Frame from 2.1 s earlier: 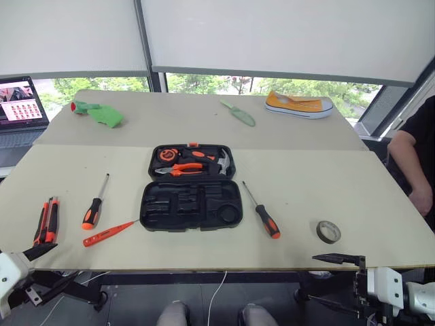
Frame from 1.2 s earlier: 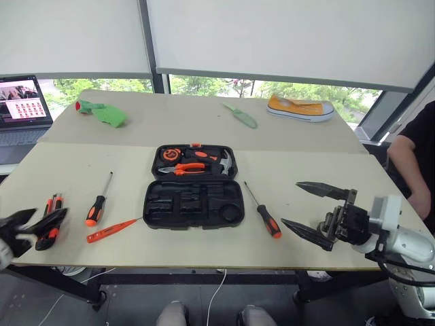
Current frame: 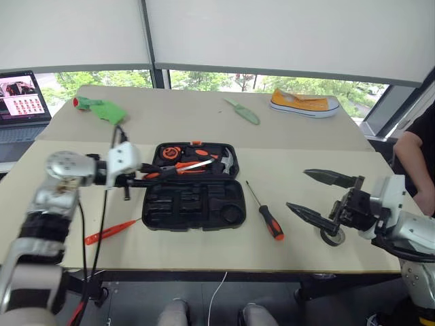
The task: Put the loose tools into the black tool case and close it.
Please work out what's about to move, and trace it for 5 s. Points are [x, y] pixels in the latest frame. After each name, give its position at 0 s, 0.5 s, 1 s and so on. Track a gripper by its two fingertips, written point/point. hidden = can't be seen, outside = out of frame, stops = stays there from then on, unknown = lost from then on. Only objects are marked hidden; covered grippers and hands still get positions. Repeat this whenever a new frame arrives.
black and orange screwdriver: [171, 170] [179, 182] [181, 187] [181, 188] [181, 188] [181, 188] [179, 188] [176, 189] stops
black and orange screwdriver: [268, 217] [267, 217] [268, 217] [268, 216] [268, 216] [267, 216] [266, 204] [251, 182] [206, 187] [206, 192] [207, 194]
orange and black utility knife: hidden hidden [49, 222] [50, 222] [50, 222] [50, 223] [46, 225] [43, 228] [41, 229] stops
left gripper: [169, 170]/[170, 178] [176, 179]/[177, 186] [180, 184]/[180, 191] [187, 183]/[187, 187] [184, 186]/[185, 192] [158, 200]/[163, 224] [148, 199]/[158, 229] [141, 190]/[157, 215] [124, 196]/[144, 217] stops
right gripper: [303, 171]/[285, 203] [306, 175]/[287, 203] [306, 180]/[287, 207] [304, 186]/[285, 212] [304, 192]/[283, 213] [295, 209]/[274, 223] [279, 207]/[263, 215] [260, 184]/[252, 191] [209, 183]/[209, 191] [206, 182]/[206, 192] [202, 173]/[203, 186]

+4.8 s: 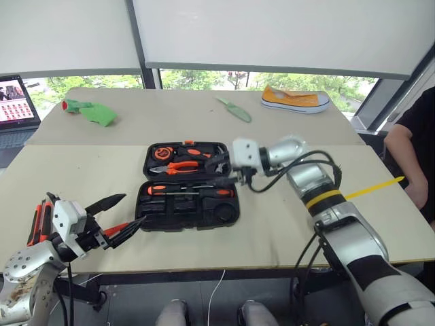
orange voltage tester pen: [103, 234] [101, 235] [99, 238] [97, 238] [104, 232] [97, 239] [113, 206] [169, 202] [167, 200] [169, 199] [171, 198]
orange and black utility knife: [39, 230] [37, 231] [34, 233] [33, 234] [41, 228] [32, 234] [41, 228] [38, 227] [41, 225] [47, 223] [48, 223]
left gripper: [126, 194]/[147, 216] [124, 196]/[145, 216] [82, 210]/[109, 224] [20, 243]/[56, 246] [0, 261]/[39, 261] [94, 233]/[107, 247] [105, 208]/[111, 215] [163, 198]/[164, 206] [162, 196]/[162, 205] [164, 196]/[165, 204] [167, 194]/[167, 202]
right gripper: [205, 164]/[207, 183] [197, 188]/[197, 192] [206, 179]/[205, 189] [228, 179]/[222, 204] [256, 190]/[247, 225] [247, 187]/[243, 229] [264, 187]/[258, 228] [268, 185]/[262, 223] [269, 191]/[261, 228] [269, 192]/[261, 228] [266, 194]/[258, 230]

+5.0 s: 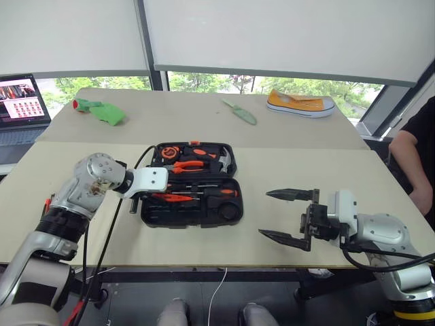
left gripper: [167, 194]/[167, 202] [166, 195]/[167, 203] [165, 195]/[166, 204] [164, 194]/[165, 202] [162, 193]/[163, 201] [157, 185]/[164, 201] [169, 192]/[169, 196] [175, 195]/[175, 198] [154, 199]/[159, 203] [56, 223]/[87, 230] [0, 275]/[18, 270]
right gripper: [266, 194]/[258, 230] [265, 195]/[257, 232] [263, 197]/[256, 234] [263, 198]/[256, 235] [263, 199]/[256, 236] [263, 200]/[256, 236] [262, 200]/[255, 236] [263, 202]/[256, 238] [264, 201]/[256, 237] [270, 198]/[261, 235] [259, 205]/[253, 246]

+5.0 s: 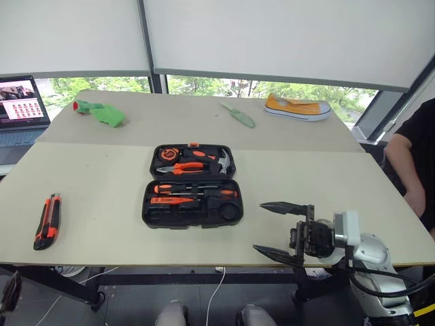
orange and black utility knife: [48, 223] [40, 228] [98, 218] [156, 209] [176, 211] [180, 214] [180, 215] [181, 216] [181, 217] stops
left gripper: [0, 275]/[18, 270] [29, 235]/[58, 227] [90, 218]/[106, 224] [151, 200]/[154, 222] [164, 205]/[165, 220] [175, 187]/[174, 207] [183, 201]/[182, 210] [187, 212]/[186, 215] [178, 194]/[181, 216] [167, 200]/[171, 231] [170, 208]/[172, 240]
right gripper: [259, 205]/[253, 246] [246, 196]/[241, 238] [258, 197]/[251, 237] [271, 198]/[262, 236] [277, 205]/[268, 242] [280, 205]/[271, 241] [281, 204]/[271, 238] [287, 207]/[275, 238] [336, 217]/[316, 243] [366, 233]/[344, 256] [342, 235]/[327, 251]

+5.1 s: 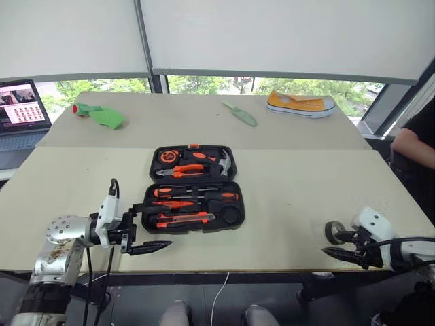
black and orange screwdriver: [179, 192] [175, 193] [173, 192] [172, 192] [169, 192] [173, 192] [173, 192] [172, 192] [173, 192] [182, 198] [191, 205]
black and orange screwdriver: [213, 196] [209, 196] [208, 195] [206, 195] [203, 195] [207, 195] [207, 196] [207, 196] [209, 196] [217, 204] [225, 212]
orange voltage tester pen: [173, 204] [169, 206] [167, 205] [166, 205] [163, 205] [166, 204] [167, 205] [166, 205] [167, 205] [175, 212] [182, 219]
orange and black utility knife: [181, 219] [177, 220] [176, 219] [174, 220] [172, 220] [175, 219] [175, 220] [175, 220] [176, 220] [184, 228] [192, 237]
roll of black tape: [334, 232] [313, 218] [242, 202] [228, 209] [222, 209] [225, 211] [226, 214] [226, 214] [227, 215] [236, 225] [245, 234]
black plastic tool case: [194, 191] [189, 192] [188, 191] [186, 190] [184, 191] [186, 190] [187, 191] [187, 191] [188, 191] [197, 198] [205, 205]
left gripper: [171, 209]/[173, 242] [170, 207]/[174, 240] [161, 208]/[168, 239] [158, 210]/[166, 239] [158, 209]/[167, 237] [157, 211]/[167, 240] [143, 204]/[154, 232] [143, 191]/[148, 205] [146, 181]/[148, 185] [144, 180]/[151, 184] [141, 179]/[154, 184]
right gripper: [335, 235]/[322, 249] [309, 218]/[303, 223] [238, 201]/[232, 209] [226, 210]/[219, 218] [220, 211]/[215, 219] [224, 212]/[220, 221] [223, 209]/[227, 238] [226, 191]/[229, 206] [230, 179]/[230, 181] [250, 179]/[245, 184] [269, 179]/[259, 187]

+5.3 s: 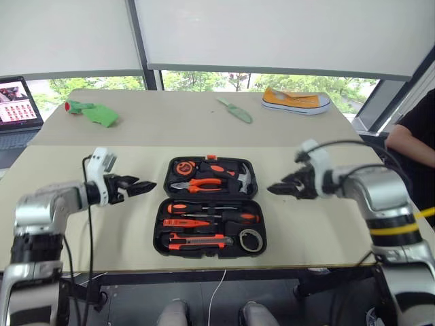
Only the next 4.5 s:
orange and black utility knife: [196, 242] [196, 242] [195, 238] [194, 233] hidden hidden hidden hidden hidden hidden
roll of black tape: [251, 240] [250, 242] [249, 236] [247, 232] hidden hidden hidden hidden hidden hidden
black plastic tool case: [210, 209] [209, 209] [209, 204] [208, 188] [211, 219] [210, 225] [207, 210] [206, 205] stops
left gripper: [139, 179]/[156, 184] [167, 180]/[173, 184] [170, 179]/[171, 182] [158, 170]/[160, 175] [126, 194]/[139, 203] [156, 178]/[160, 183] [164, 192]/[164, 195] [178, 197]/[178, 200] [197, 197]/[197, 200] [212, 197]/[211, 199]
right gripper: [281, 179]/[267, 189] [252, 184]/[249, 188] [250, 179]/[250, 183] [258, 173]/[258, 177] [284, 200]/[275, 215] [263, 245]/[261, 251] [245, 224]/[245, 227] [238, 218]/[238, 221] [233, 221]/[232, 224] [227, 224]/[226, 226]

